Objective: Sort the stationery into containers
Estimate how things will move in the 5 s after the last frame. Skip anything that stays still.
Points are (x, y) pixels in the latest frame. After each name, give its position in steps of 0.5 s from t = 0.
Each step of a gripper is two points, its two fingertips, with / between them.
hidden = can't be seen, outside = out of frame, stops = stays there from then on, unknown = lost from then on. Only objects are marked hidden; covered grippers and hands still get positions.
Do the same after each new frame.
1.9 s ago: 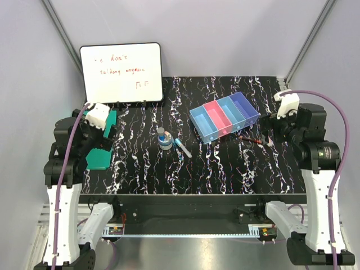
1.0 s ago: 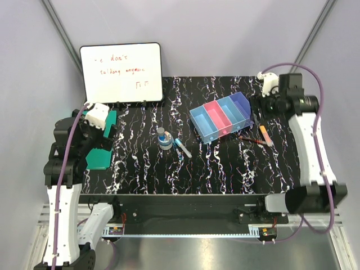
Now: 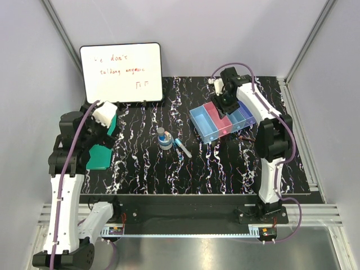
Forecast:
four-compartment blue, pink and purple organizer: (224, 118) (224, 118) (222, 118) (215, 111) (210, 111) (205, 110) (199, 111) (192, 112) (187, 113) stops
robot's left gripper: (93, 120)/(114, 132) (93, 119)/(114, 132) (93, 119)/(114, 132) (95, 118)/(115, 132) (95, 119)/(115, 133) (96, 119)/(115, 134) (99, 121)/(117, 136) (99, 122)/(118, 137) (101, 124)/(119, 138) (103, 124)/(121, 139) (117, 125)/(132, 141)
robot's right gripper: (221, 118)/(228, 114) (222, 118)/(227, 115) (222, 119)/(222, 119) (214, 112)/(214, 112) (210, 113)/(210, 113) (203, 113)/(203, 113) (197, 113)/(197, 113) (189, 115)/(189, 115) (178, 118)/(185, 118) (179, 115)/(187, 115) (180, 104)/(194, 101)

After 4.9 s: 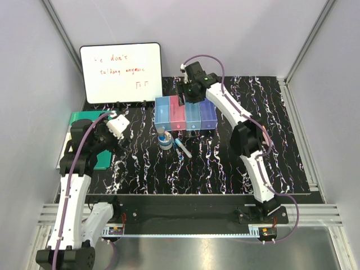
robot's left gripper: (113, 126)/(129, 141) (142, 124)/(148, 144) (156, 112)/(151, 132) (162, 123)/(150, 139) (165, 124)/(152, 138) (168, 121)/(155, 135) (167, 123)/(156, 134) (166, 124)/(156, 133) (167, 125)/(157, 134) (165, 129)/(157, 136) (163, 132)/(157, 136)
robot's right gripper: (180, 105)/(192, 103) (192, 99)/(205, 86) (204, 99)/(217, 84) (208, 99)/(222, 84) (210, 98)/(224, 83) stops

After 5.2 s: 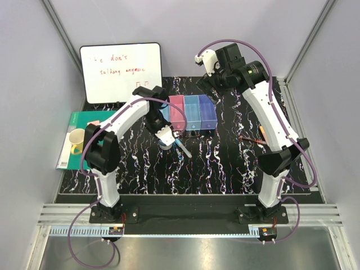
blue glue stick with grey cap: (161, 134) hidden (164, 120) (167, 104) (173, 98) (180, 99) (185, 98) (188, 97) (188, 96) (187, 96) (194, 94)
robot's left gripper: (162, 131)/(157, 135) (160, 128)/(155, 132) (154, 117)/(152, 124) (164, 97)/(167, 105) (170, 94)/(174, 102) (177, 94)/(181, 102) (183, 94)/(187, 102) (186, 93)/(190, 101) (186, 92)/(190, 100) (184, 84)/(195, 106) (168, 95)/(179, 118)
robot's right gripper: (210, 97)/(225, 83) (210, 97)/(225, 83) (206, 98)/(221, 87) (197, 94)/(206, 82) (193, 94)/(195, 83) (193, 96)/(190, 89) (192, 96)/(190, 89) (192, 96)/(190, 91) (192, 93)/(192, 93) (192, 94)/(192, 93) (198, 91)/(200, 90)

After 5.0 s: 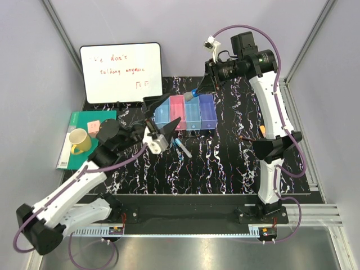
blue glue stick with grey cap: (193, 94) (206, 100) (209, 103) stops
robot's left gripper: (170, 95)/(181, 118) (157, 115)/(165, 136) (147, 108)/(157, 125) (149, 112)/(158, 128) (149, 111)/(157, 128) (150, 112)/(158, 129) (150, 111)/(158, 129) (143, 114)/(152, 133) (138, 116)/(148, 136) stops
robot's right gripper: (197, 92)/(198, 91) (208, 97)/(210, 94) (210, 102)/(212, 99) (210, 101)/(211, 99) (208, 102)/(210, 99) (205, 104)/(211, 95) (205, 95)/(213, 84) (248, 116)/(259, 107) (259, 134)/(271, 129) (262, 136)/(273, 133) (261, 137)/(268, 136)

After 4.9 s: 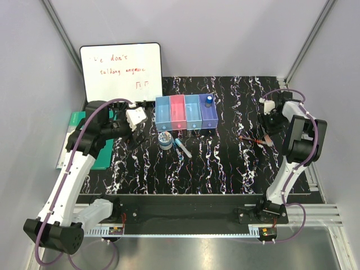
orange highlighter: (266, 136) (264, 135) (261, 121) (246, 96) (215, 94) (198, 101) (195, 106) (194, 108) (192, 110) (195, 112) hidden
robot's left gripper: (139, 118)/(149, 138) (139, 117)/(149, 137) (139, 117)/(149, 137) (140, 117)/(149, 137) (140, 118)/(149, 138) (143, 120)/(151, 139) (144, 121)/(151, 141) (144, 121)/(151, 141) (144, 121)/(151, 141) (145, 121)/(152, 142) (143, 126)/(150, 146)
robot's right gripper: (261, 137)/(269, 136) (262, 136)/(265, 136) (261, 123)/(265, 123) (246, 88)/(249, 88) (212, 96)/(215, 95) (196, 103)/(198, 102) (193, 107)/(196, 106) (190, 108)/(192, 107) (190, 109)/(193, 108) (189, 110)/(195, 108) (194, 111)/(199, 107)

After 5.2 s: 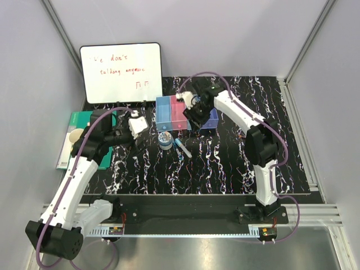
light blue highlighter: (183, 148) (183, 148) (183, 148) (183, 148) (183, 148) (184, 148) (187, 146) (191, 120) (194, 94) (193, 100) (194, 109)
robot's left gripper: (142, 125)/(150, 144) (140, 121)/(150, 140) (137, 119)/(148, 139) (137, 116)/(147, 136) (135, 115)/(146, 135) (134, 112)/(145, 132) (134, 112)/(145, 132) (133, 112)/(145, 132) (135, 114)/(146, 133) (138, 115)/(147, 135) (139, 114)/(148, 134)
robot's right gripper: (194, 132)/(197, 128) (189, 144)/(192, 140) (184, 147)/(189, 143) (181, 148)/(187, 144) (180, 150)/(185, 146) (183, 147)/(183, 147) (188, 146)/(188, 146) (195, 115)/(195, 115) (194, 93)/(194, 93) (193, 99)/(193, 99) (194, 109)/(194, 109)

